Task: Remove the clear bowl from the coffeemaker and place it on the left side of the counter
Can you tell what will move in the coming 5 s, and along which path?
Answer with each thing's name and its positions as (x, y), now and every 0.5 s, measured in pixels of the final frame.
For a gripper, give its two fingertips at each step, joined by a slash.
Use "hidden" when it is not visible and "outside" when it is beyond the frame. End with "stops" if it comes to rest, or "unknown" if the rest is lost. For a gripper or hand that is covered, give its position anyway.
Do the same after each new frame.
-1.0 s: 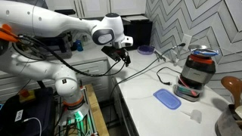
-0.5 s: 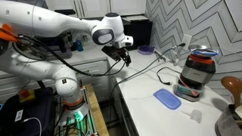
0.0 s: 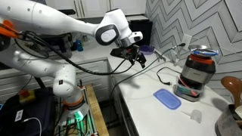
clear plastic bowl with utensils: (189, 86) (189, 86) (189, 86) (189, 86) (189, 86) (189, 86) (189, 86) (189, 86) (185, 85) (175, 82) (158, 79)
gripper: (144, 68)/(134, 65) (159, 72)/(147, 74) (161, 70)/(149, 73) (171, 74)/(158, 76) (176, 75)/(163, 78) (177, 75)/(164, 77) (178, 77)/(168, 79) (180, 81)/(170, 82) (176, 84)/(173, 84) (165, 81)/(164, 81) (147, 77)/(146, 77)

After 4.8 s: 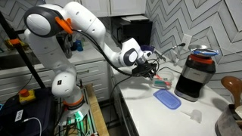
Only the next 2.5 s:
clear plastic bowl with utensils: (162, 80) (153, 78) (145, 76) (148, 75) (150, 78) (152, 80)
gripper: (153, 79)/(153, 79) (140, 75)/(139, 76) (138, 77)/(137, 77) (141, 77)/(140, 77) (142, 79)/(141, 79) (147, 79)/(142, 81)

